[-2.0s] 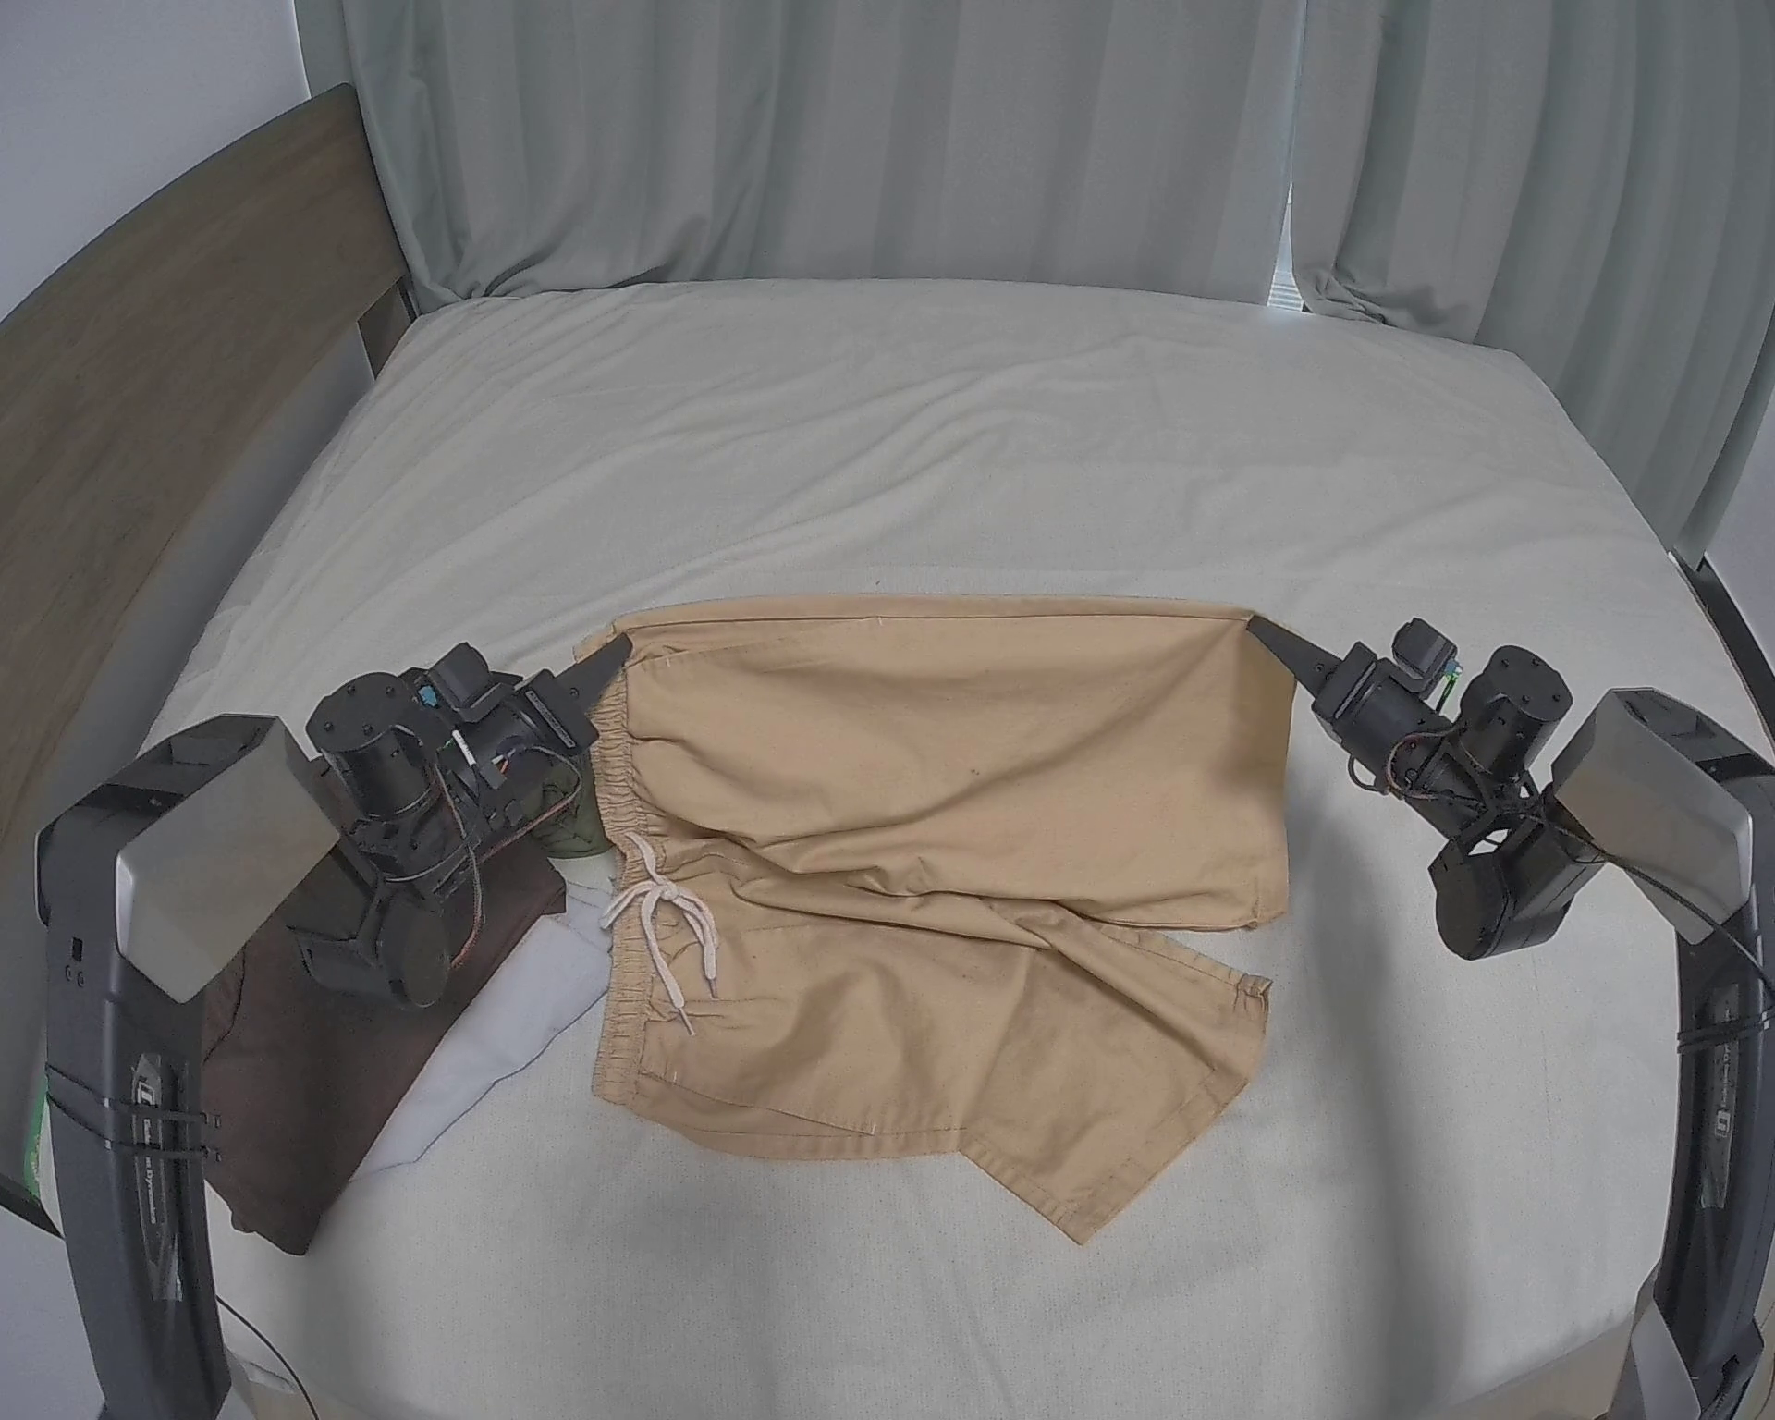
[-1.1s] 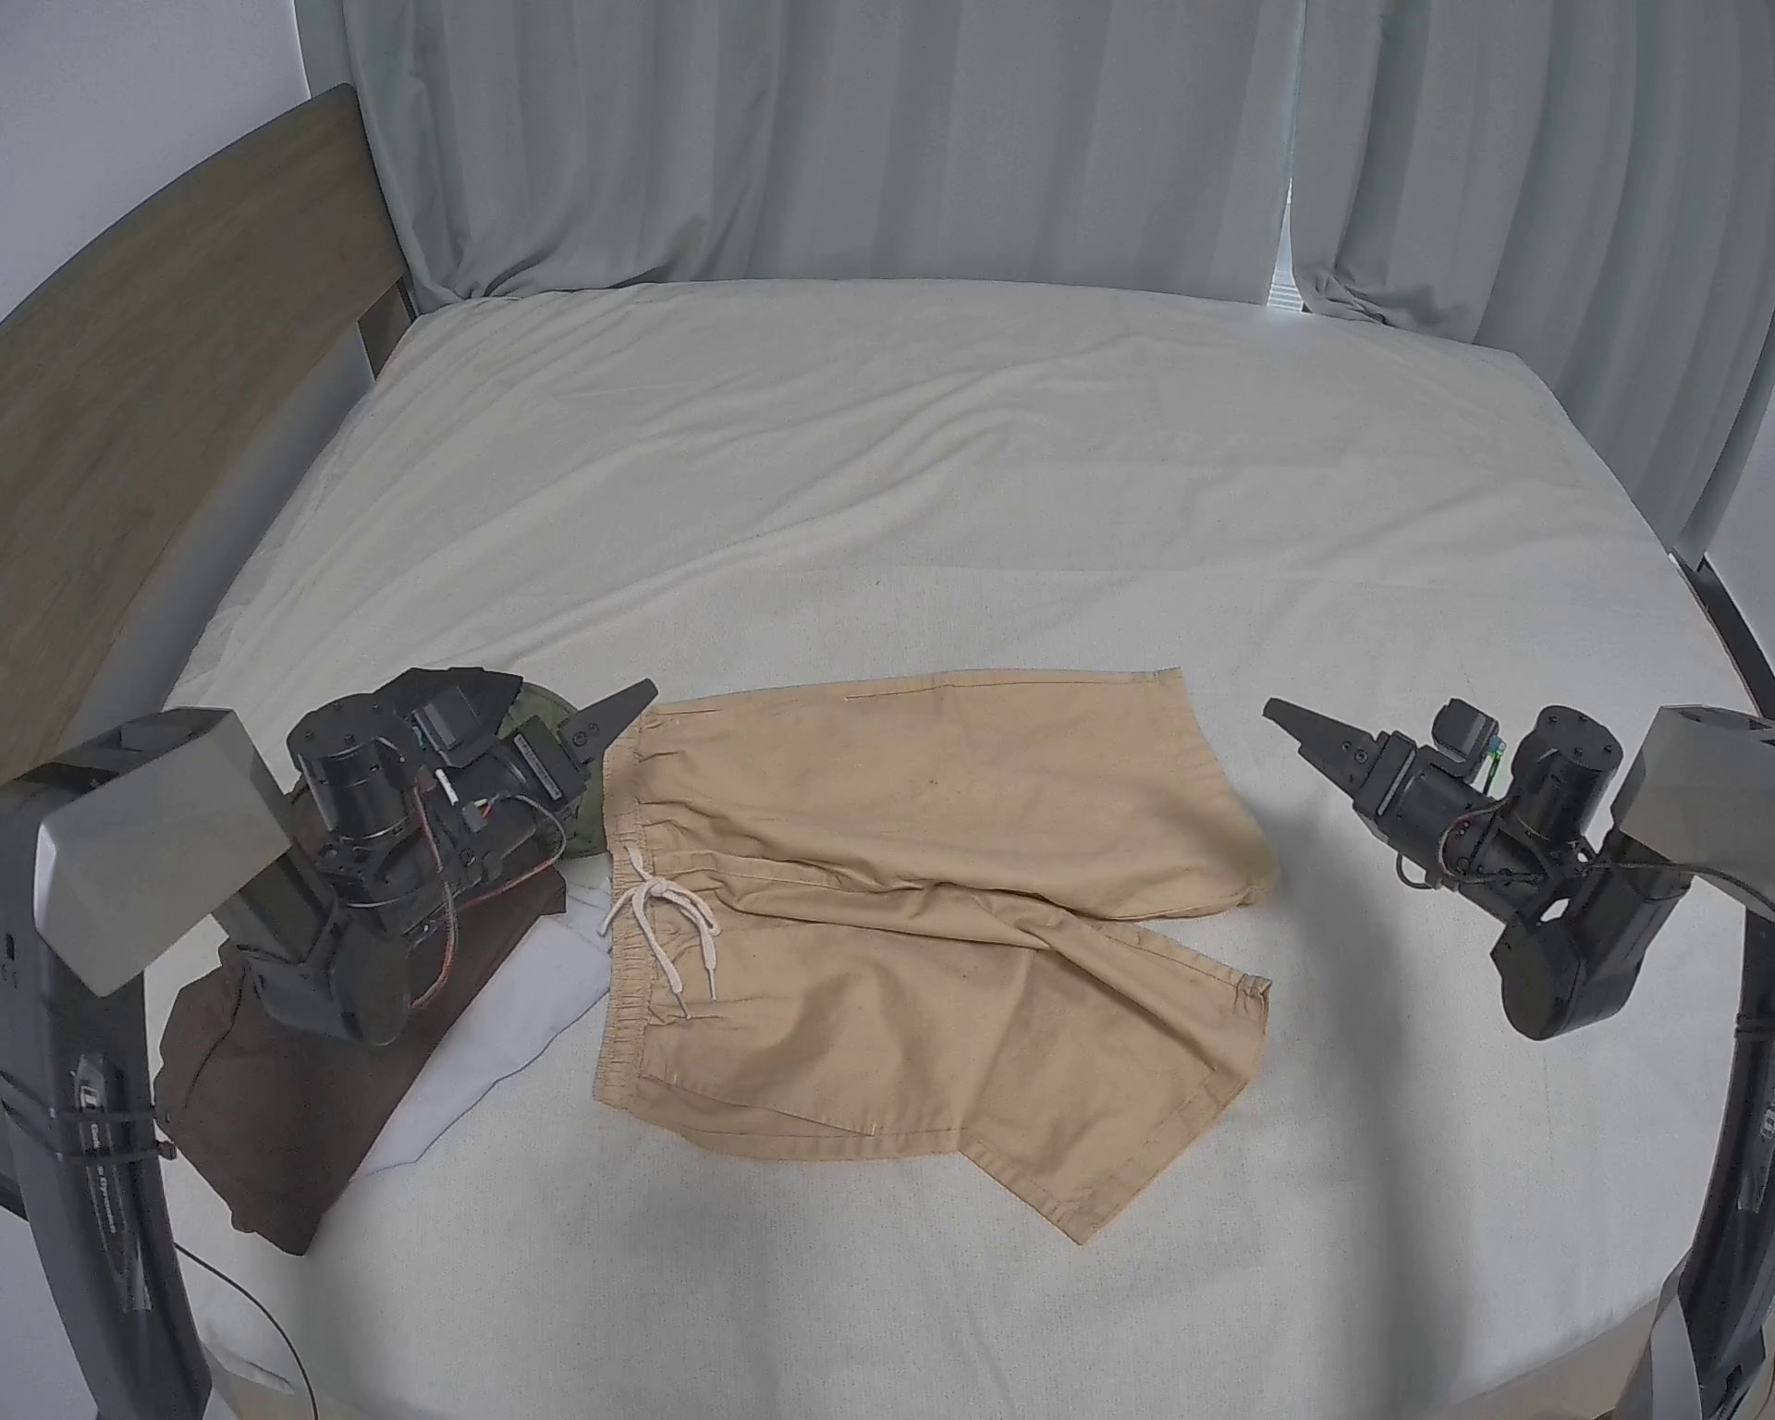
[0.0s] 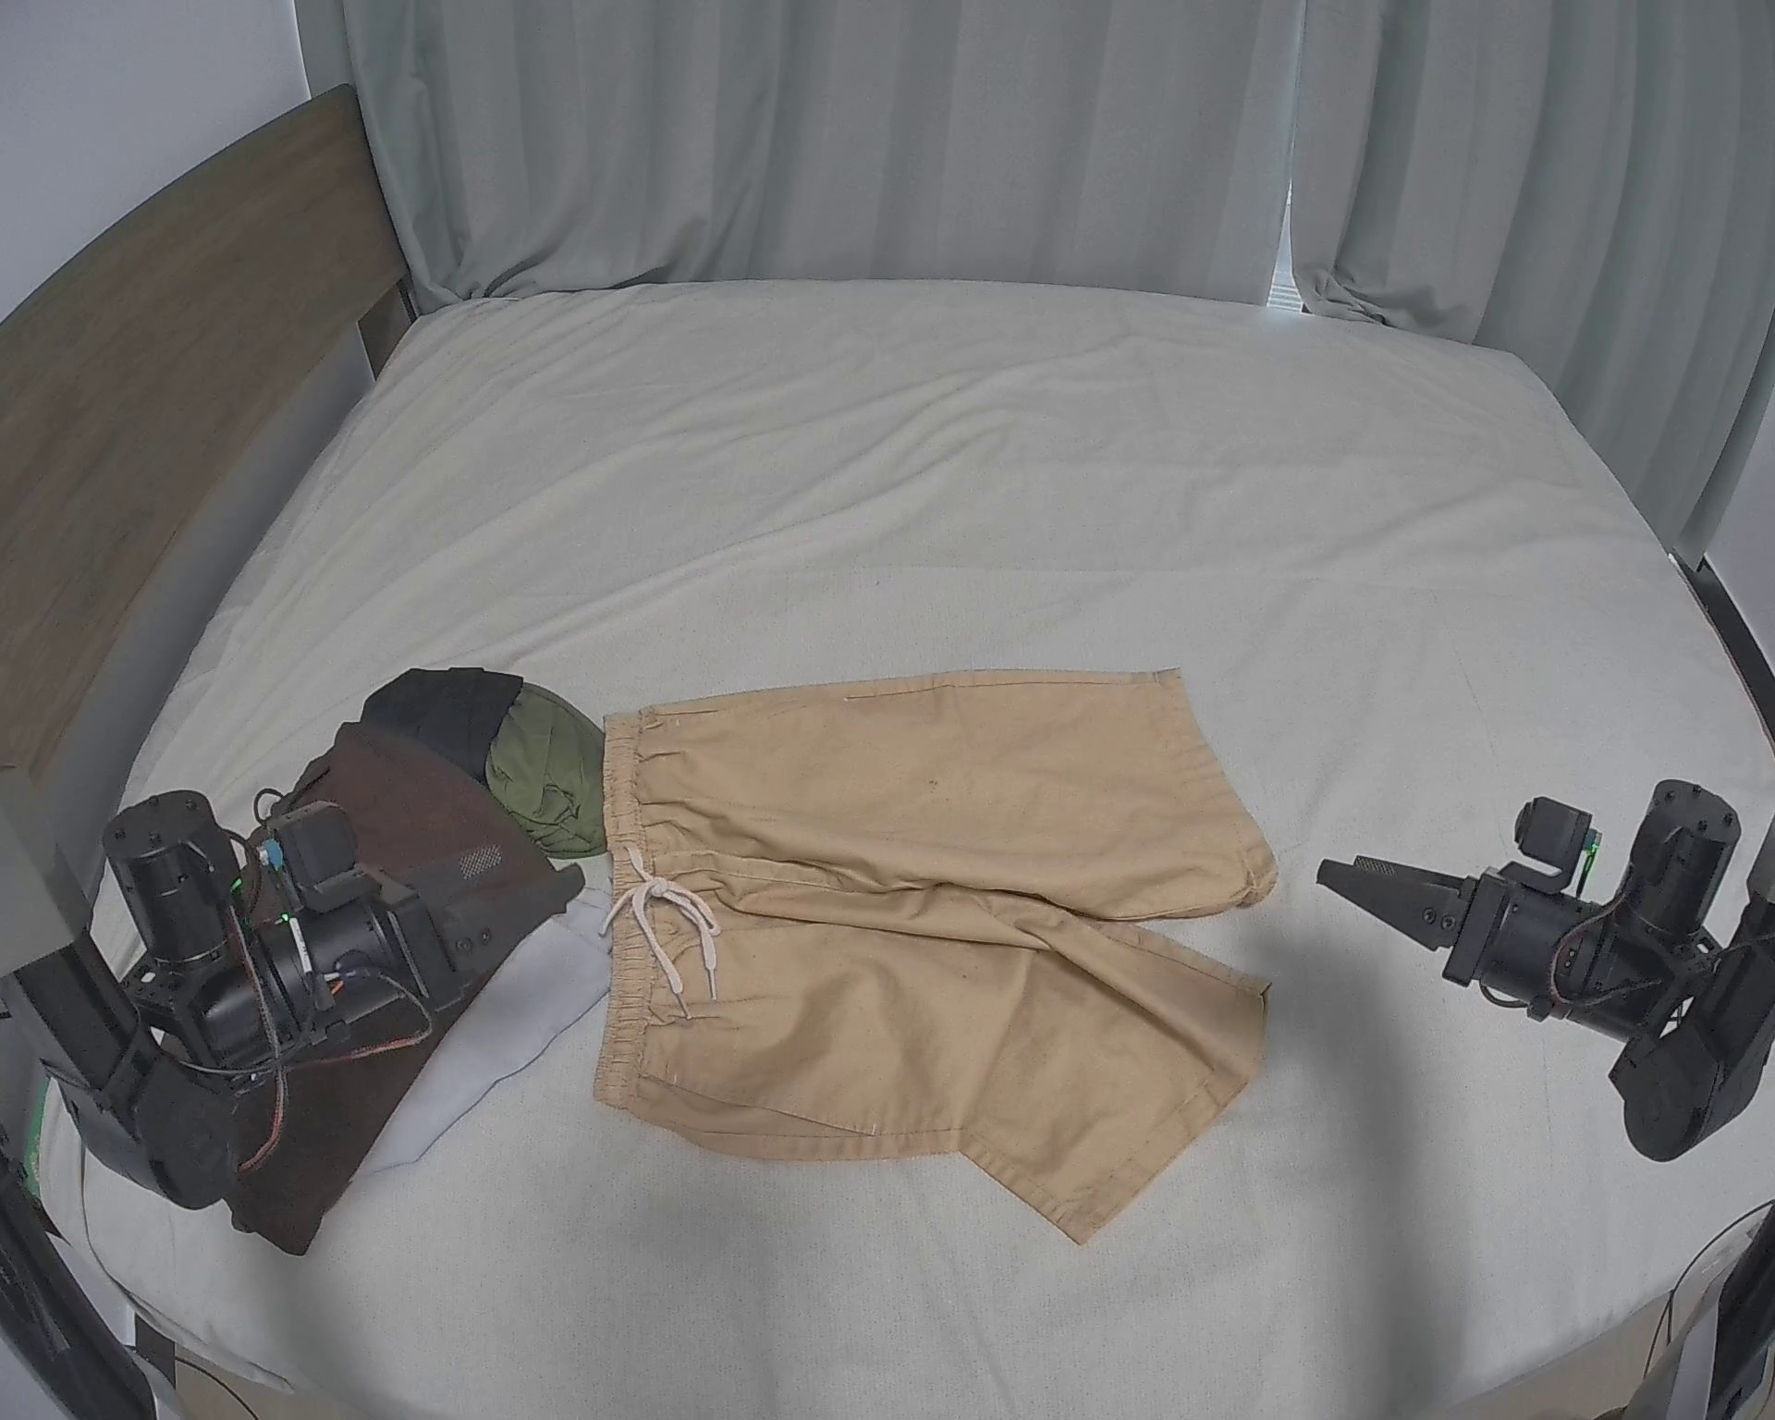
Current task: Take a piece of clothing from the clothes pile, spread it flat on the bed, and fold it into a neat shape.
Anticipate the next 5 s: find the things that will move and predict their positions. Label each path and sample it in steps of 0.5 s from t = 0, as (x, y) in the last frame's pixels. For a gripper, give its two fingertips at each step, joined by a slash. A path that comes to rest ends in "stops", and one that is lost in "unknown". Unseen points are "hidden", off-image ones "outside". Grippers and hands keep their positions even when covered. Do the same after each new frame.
robot's left gripper: (496, 847)/(573, 871) (489, 946)/(572, 991) (496, 967)/(579, 1011) (501, 975)/(583, 1018) stops
robot's right gripper: (1328, 861)/(1363, 856) (1291, 921)/(1342, 910) (1286, 940)/(1341, 938) (1253, 968)/(1312, 973) (1217, 970)/(1283, 978) (1233, 979)/(1243, 980) (1250, 912)/(1254, 913) (1261, 885)/(1265, 886) (1235, 883)/(1286, 893) (1220, 974)/(1294, 975) (1173, 1084)/(1247, 1074)

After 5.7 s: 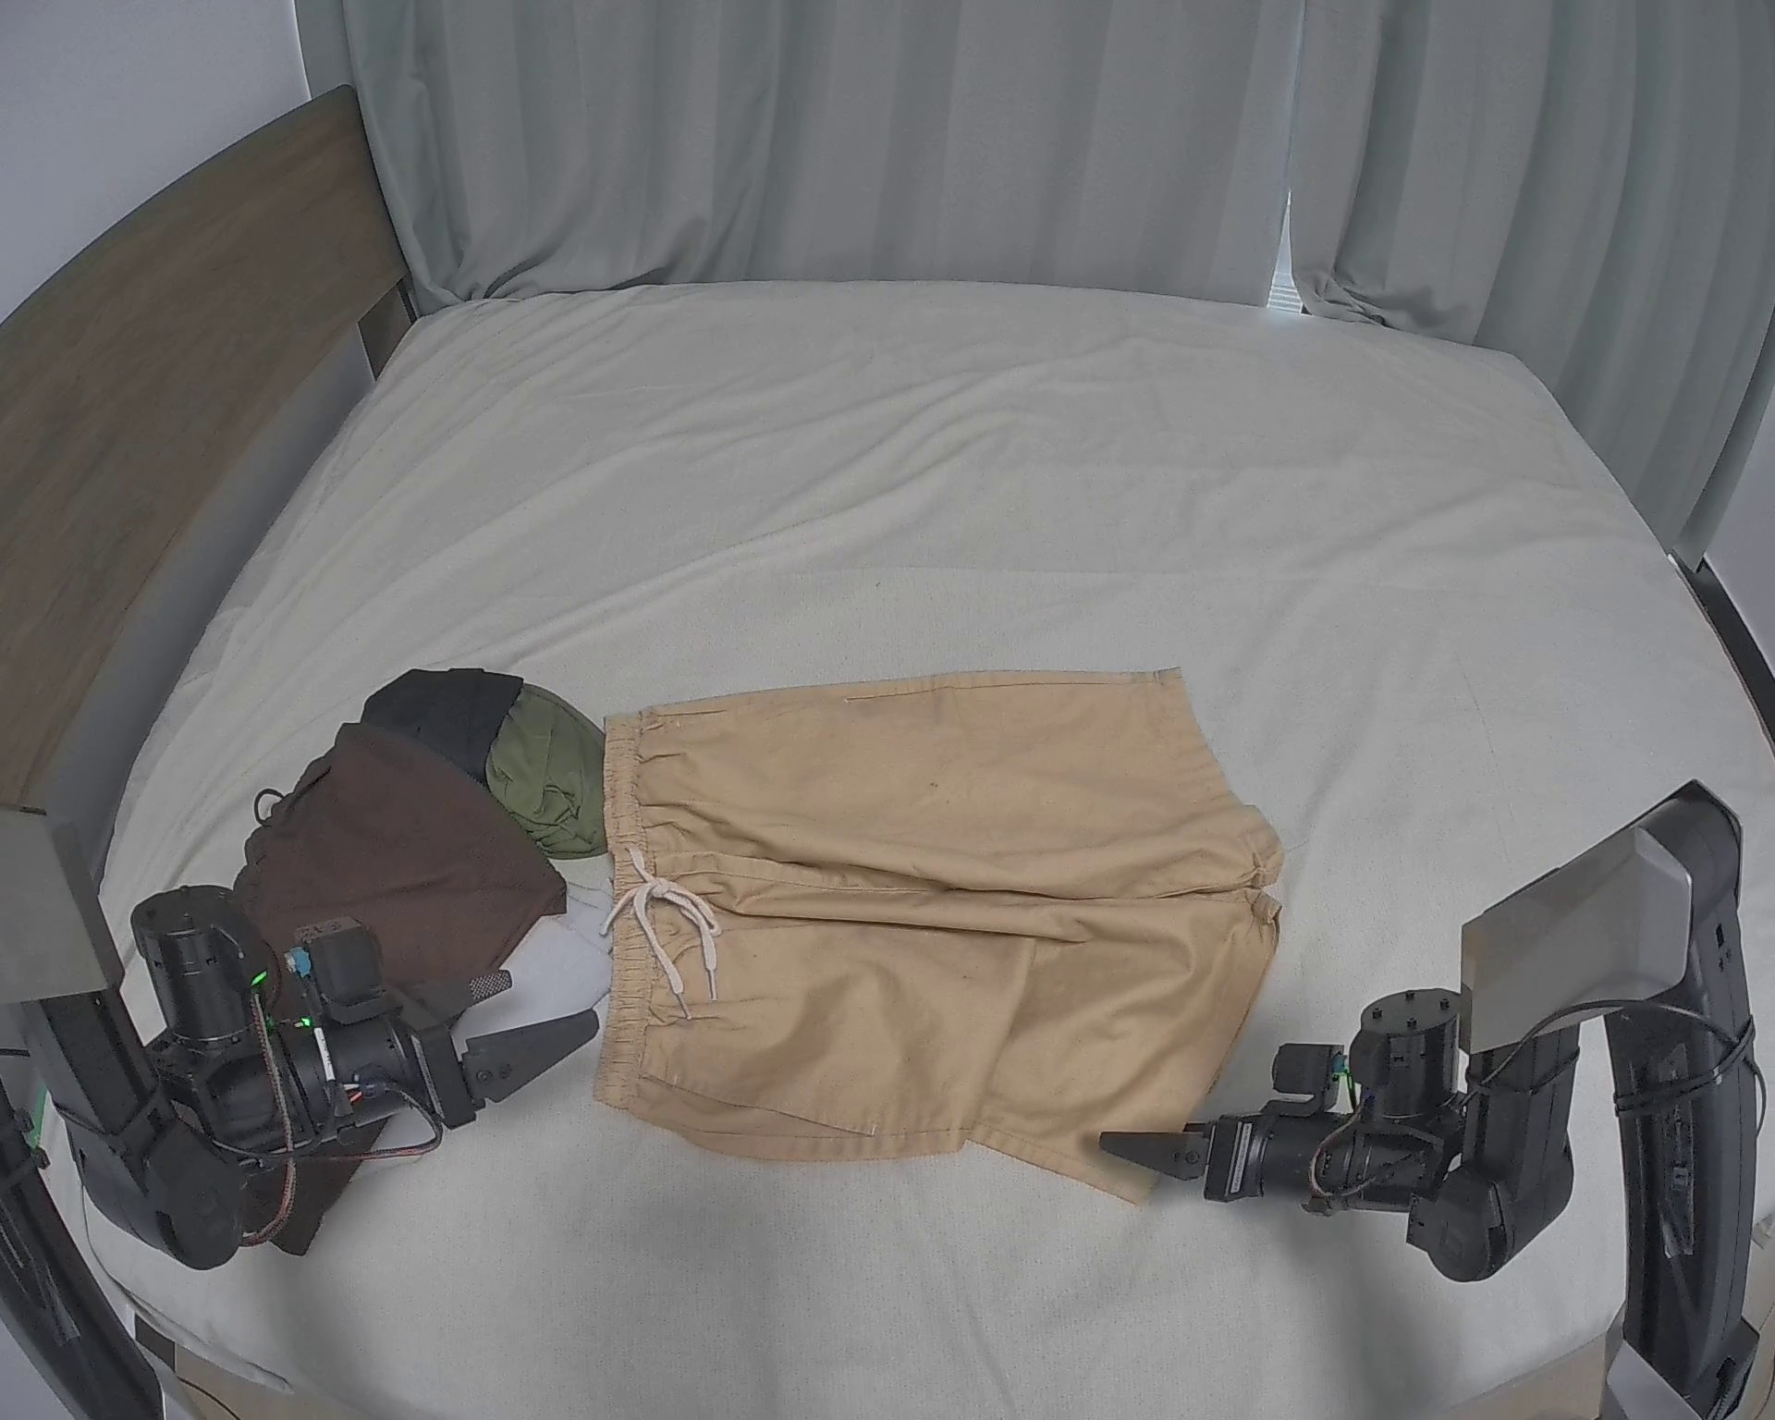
tan drawstring shorts: (932, 918) (932, 918) (935, 918) (940, 919) (943, 921) (943, 921) (943, 921) (943, 921) (941, 924) (942, 937) (945, 962)
robot's left gripper: (507, 974)/(589, 1017) (507, 971)/(589, 1014) (510, 970)/(592, 1014) (524, 999)/(605, 1038) (542, 1031)/(621, 1066) (562, 1059)/(639, 1078) (583, 1069)/(659, 1071) (607, 1078)/(683, 1073) (638, 1078)/(644, 1078) (616, 1090)/(621, 1089) (598, 1126)/(604, 1126)
robot's right gripper: (1106, 1142)/(1181, 1135) (1084, 1170)/(1157, 1161) (1125, 1171)/(1129, 1170) (1207, 1154)/(1211, 1155) (1231, 1131)/(1235, 1131) (1229, 1127)/(1233, 1127) (1227, 1122)/(1231, 1122) (1226, 1123)/(1230, 1123) (1230, 1129)/(1234, 1130) (1248, 1167)/(1252, 1167) (1273, 1196)/(1278, 1195)

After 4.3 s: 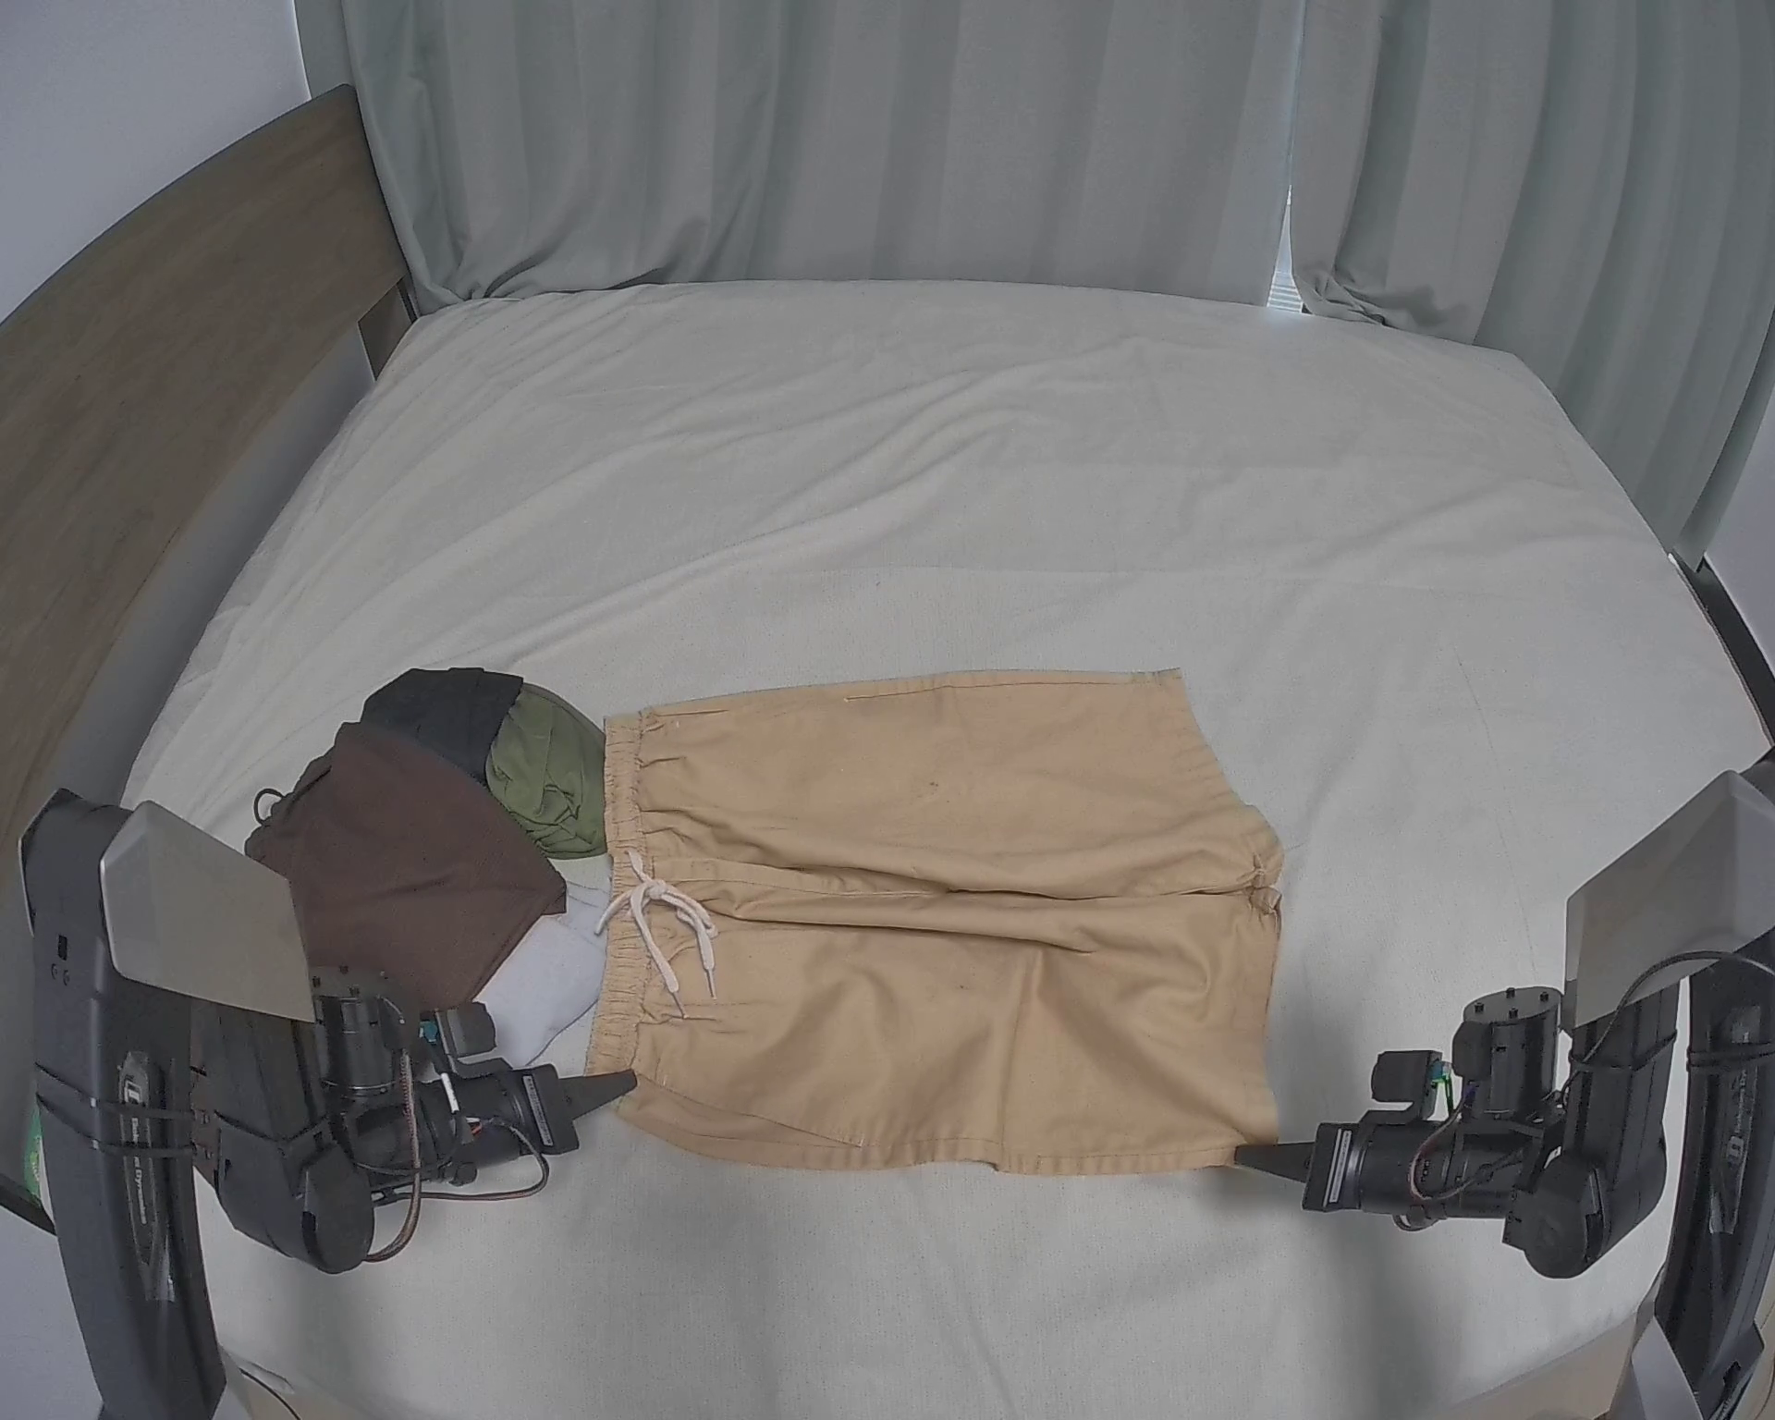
tan drawstring shorts: (940, 926) (943, 953) (946, 971) (946, 973) (946, 973) (946, 973) (946, 973) (946, 978) (946, 985) stops
robot's left gripper: (624, 1078)/(630, 1077) (608, 1111)/(614, 1111) (596, 1160)/(602, 1161) (570, 1137)/(620, 1146) (560, 1132)/(639, 1146) (597, 1150)/(608, 1152) (600, 1151)/(607, 1153) (600, 1151)/(607, 1152) (600, 1184)/(605, 1185) (579, 1218)/(586, 1220) (589, 1172)/(594, 1173)
robot's right gripper: (1241, 1148)/(1245, 1148) (1267, 1193)/(1271, 1192) (1274, 1198)/(1278, 1197) (1240, 1202)/(1309, 1188) (1238, 1193)/(1314, 1180) (1235, 1193)/(1311, 1179) (1226, 1195)/(1300, 1181) (1255, 1202)/(1266, 1200) (1261, 1220)/(1265, 1219) (1273, 1259)/(1277, 1257) (1282, 1169)/(1286, 1167)

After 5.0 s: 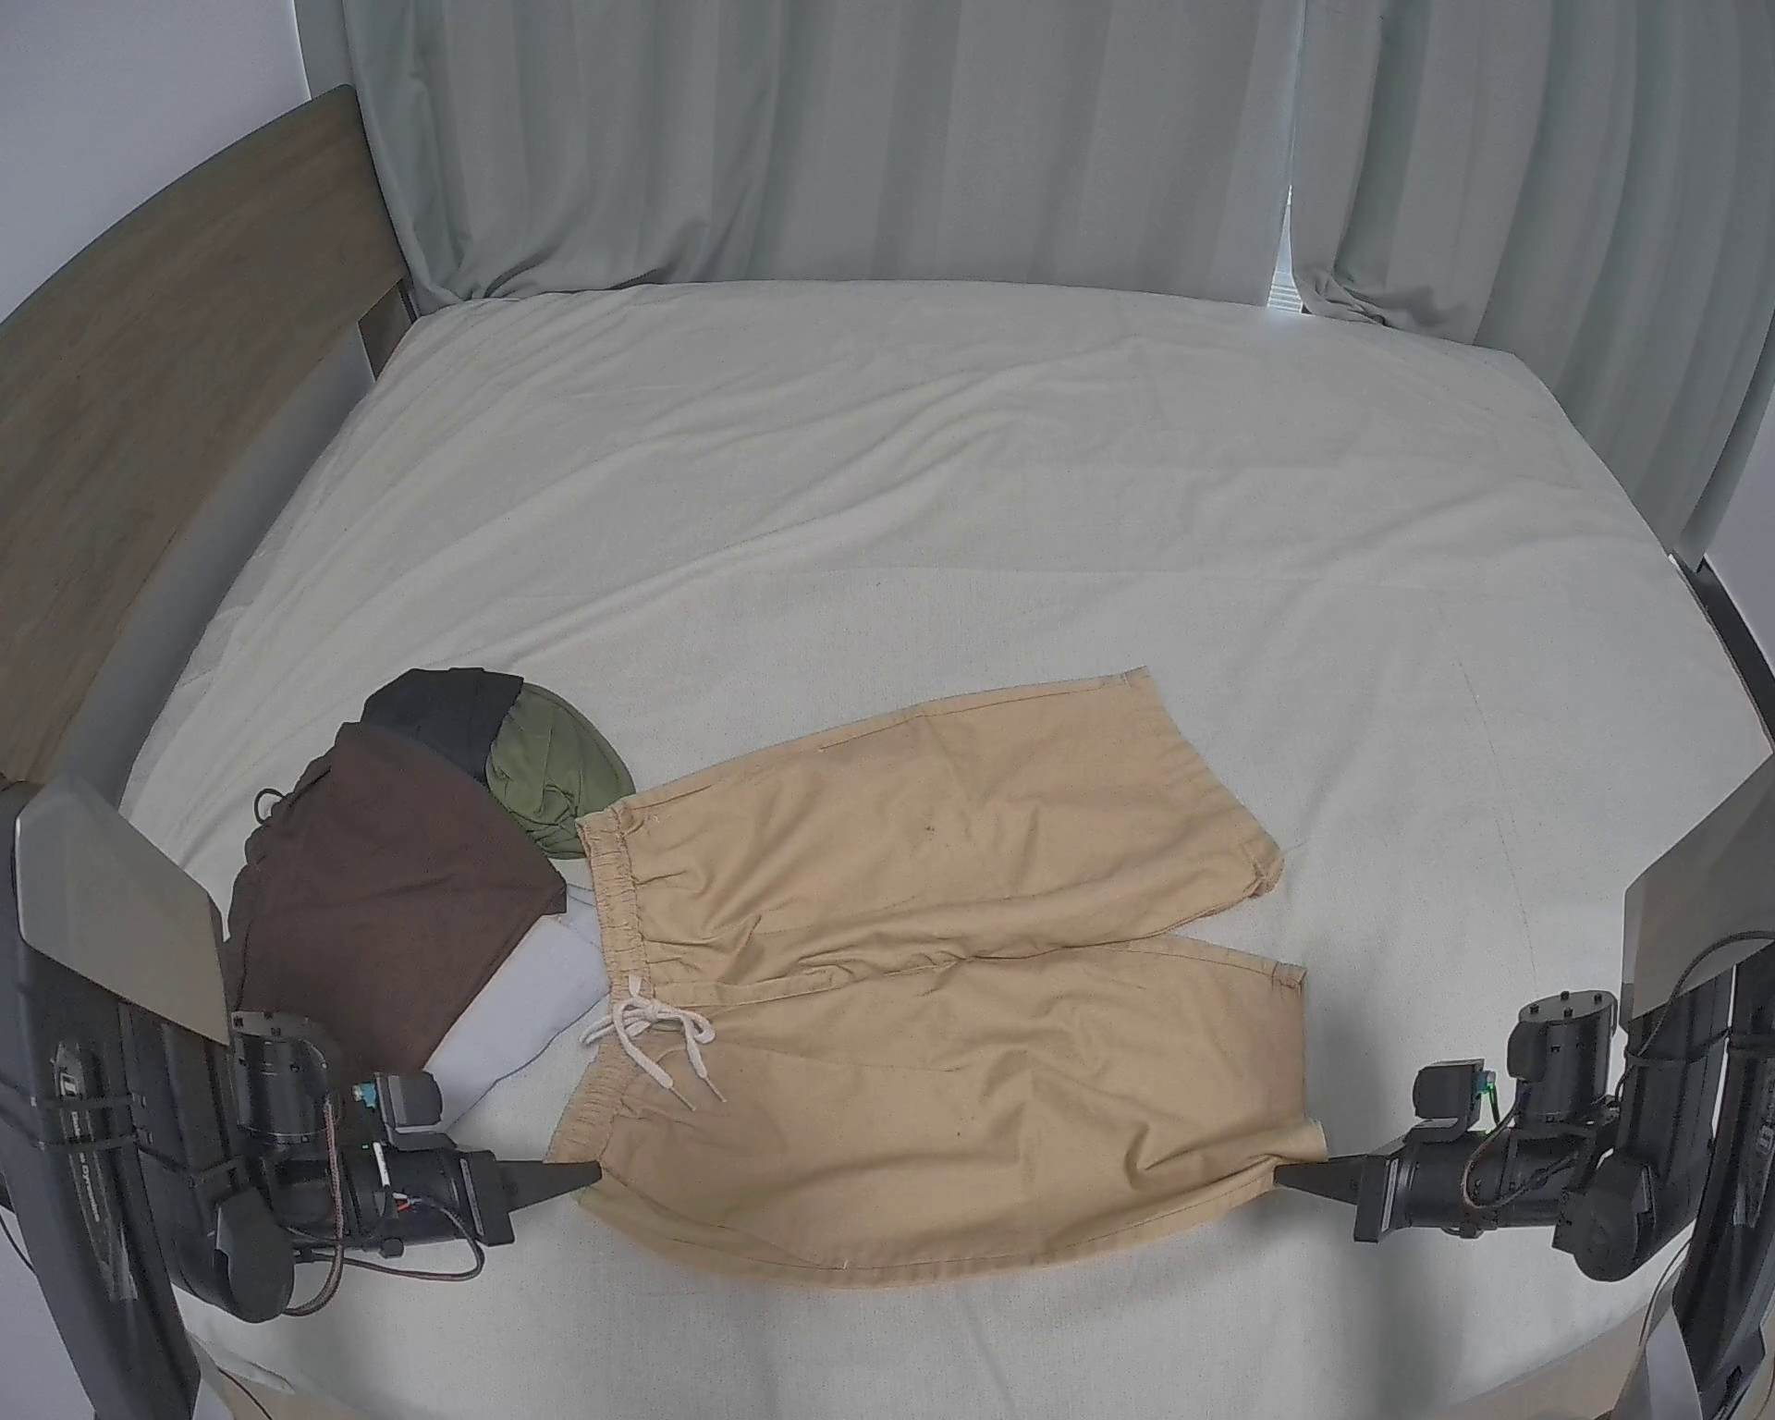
tan drawstring shorts: (943, 993) (945, 963) (941, 930) (944, 900) (948, 871) (951, 856) (960, 850) (966, 839) stops
robot's left gripper: (589, 1172)/(594, 1173) (600, 1083)/(605, 1083) (596, 1022)/(601, 1021) (593, 956)/(598, 954) (584, 908)/(588, 905) (586, 893)/(591, 889) (583, 878)/(588, 875) (575, 846)/(580, 841) (582, 839)/(586, 834) (606, 838)/(611, 834) (602, 841)/(607, 836)
robot's right gripper: (1282, 1169)/(1286, 1167) (1282, 1093)/(1286, 1092) (1287, 1000)/(1290, 1000) (1301, 928)/(1304, 929) (1310, 856)/(1312, 857) (1310, 791)/(1312, 793) (1300, 729)/(1302, 731) (1273, 663)/(1276, 666) (1250, 648)/(1253, 651) (1236, 639)/(1238, 642) (1216, 641)/(1218, 644)

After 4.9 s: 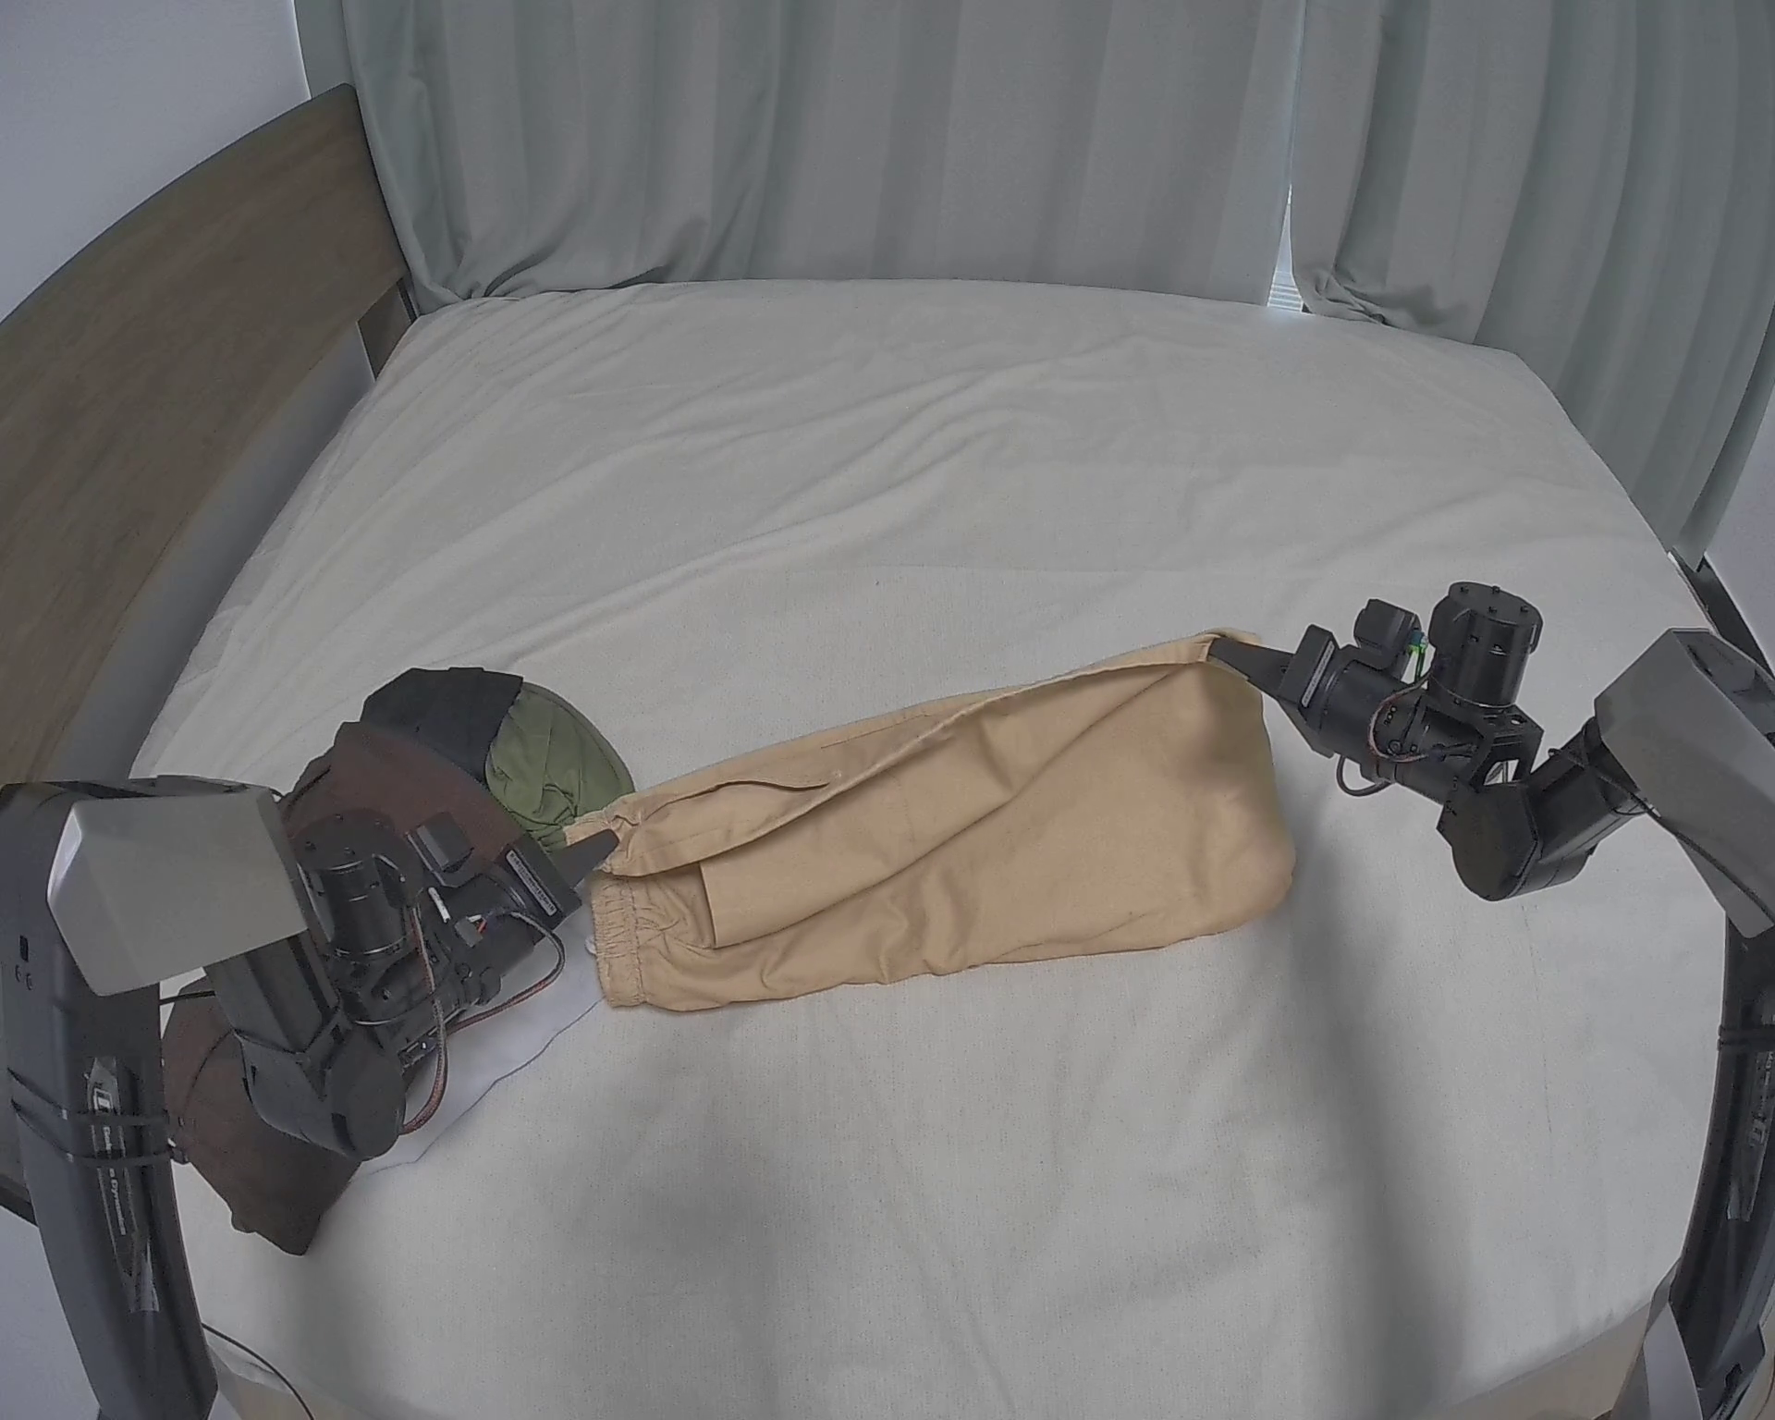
tan drawstring shorts: (965, 835) (962, 832) (953, 834) (933, 835) stops
robot's left gripper: (605, 841)/(610, 836) (597, 832)/(602, 827) (590, 824)/(596, 818) (531, 821)/(586, 760) (528, 800)/(584, 738) (527, 795)/(591, 740) (508, 797)/(599, 780) stops
robot's right gripper: (1219, 644)/(1221, 647) (1209, 642)/(1212, 645) (1197, 640)/(1200, 644) (1174, 610)/(1221, 662) (1213, 677)/(1262, 732) (1256, 773)/(1302, 820) (1243, 805)/(1290, 852) (1219, 860)/(1269, 904) (1181, 886)/(1232, 924) (1124, 872)/(1177, 916) (1089, 868)/(1141, 912)

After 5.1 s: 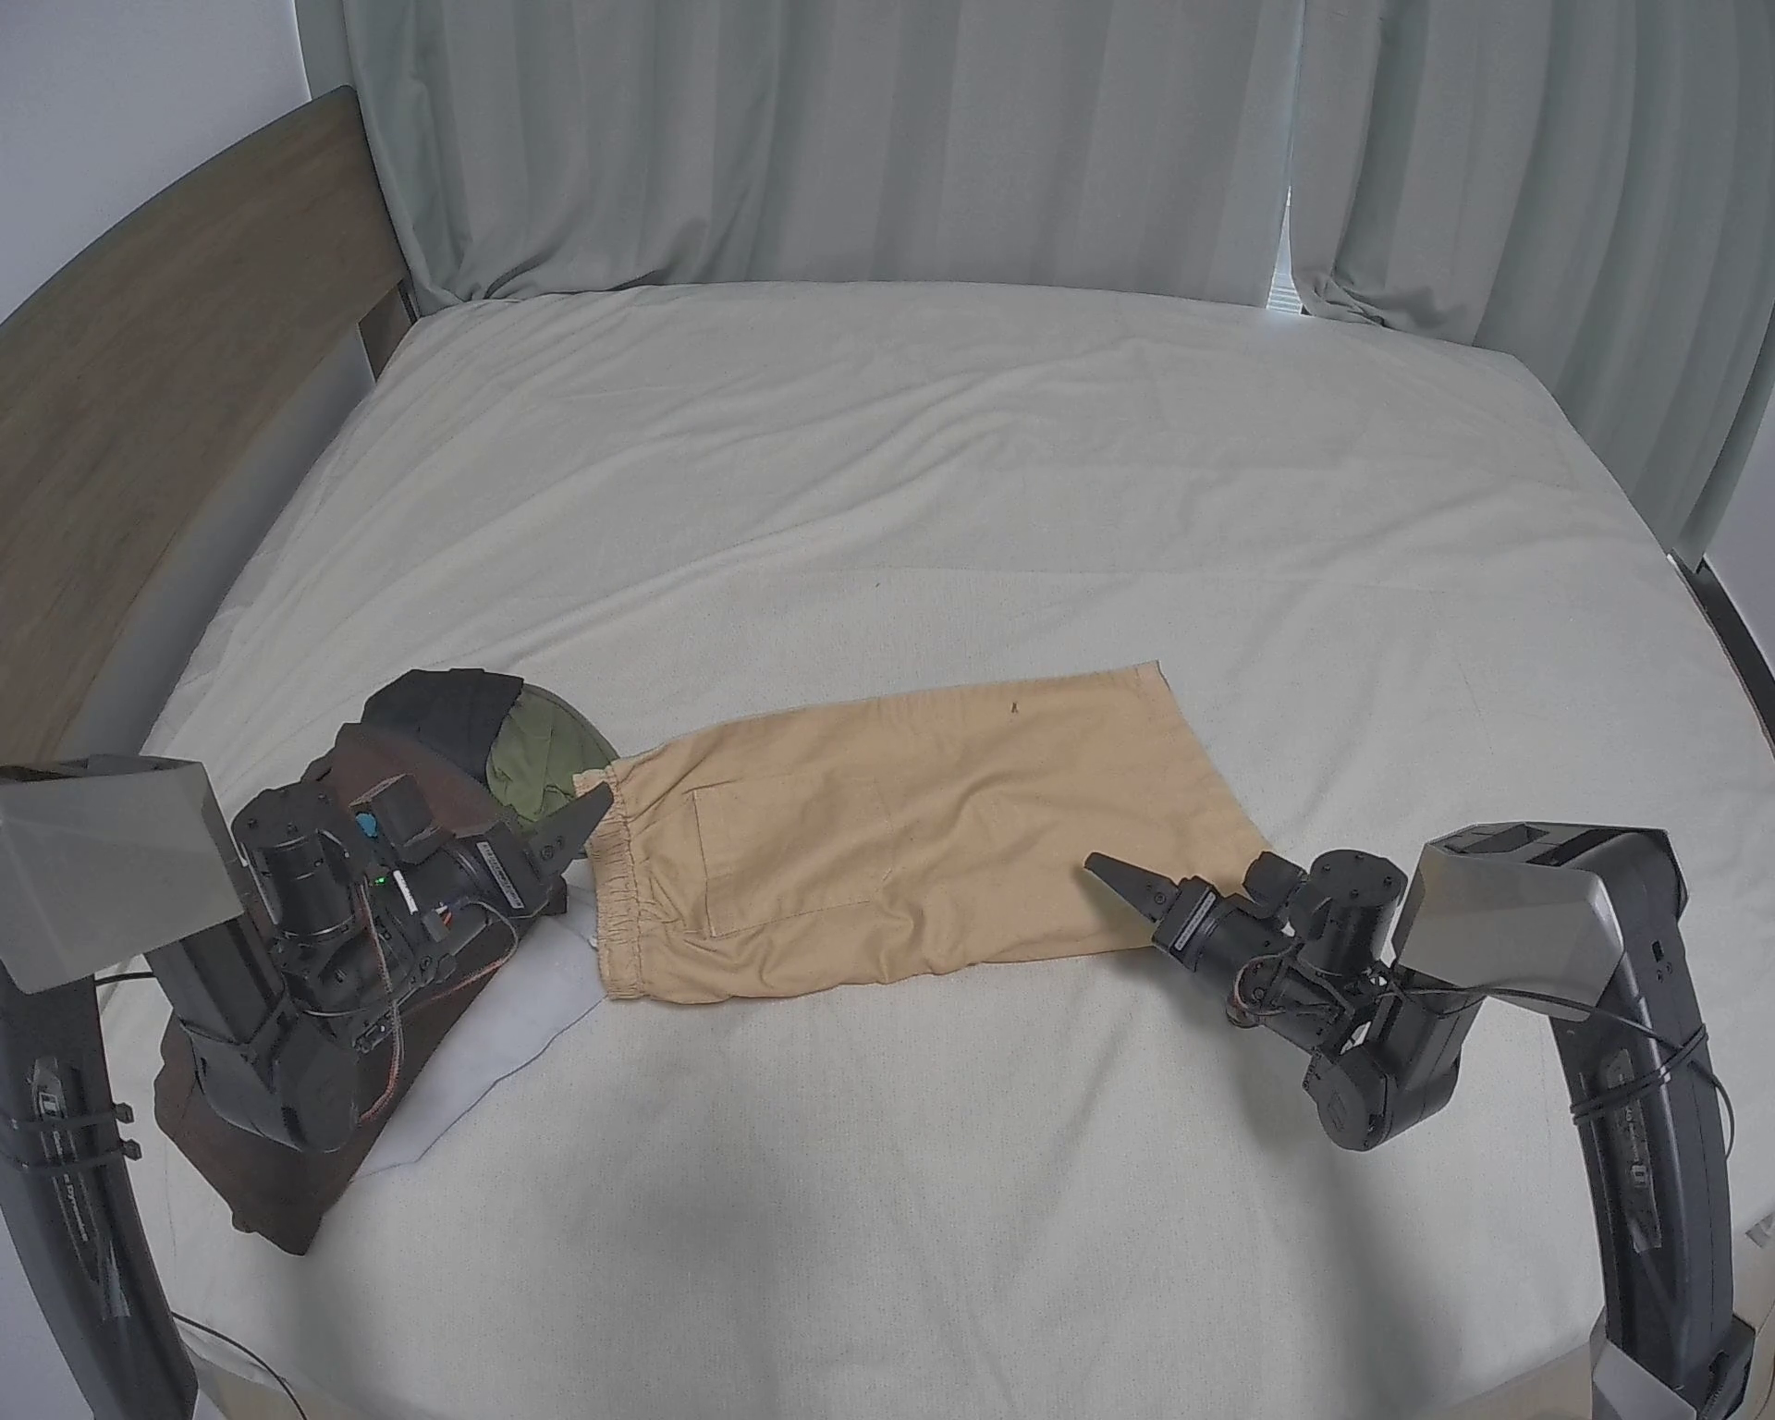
tan drawstring shorts: (929, 835) (935, 841) (949, 863) (990, 917) (1025, 967) (1041, 990) stops
robot's left gripper: (513, 808)/(603, 791) (523, 819)/(613, 801) (554, 848)/(639, 833) (560, 862)/(645, 848) (562, 862)/(647, 847) (584, 873)/(663, 867) (599, 879)/(669, 879) (600, 886)/(669, 887) (600, 900)/(669, 901) (610, 910)/(676, 914) (615, 927)/(676, 917)
robot's right gripper: (1090, 870)/(1140, 913) (1116, 903)/(1119, 905) (1142, 928)/(1145, 931) (1192, 1002)/(1196, 1005) (1233, 1077)/(1237, 1079) (1231, 1092)/(1250, 1100) (1195, 1176)/(1273, 1190) (1169, 1163)/(1241, 1160) (1189, 1015)/(1235, 1014) (1273, 912)/(1299, 923) (1276, 908)/(1301, 920)

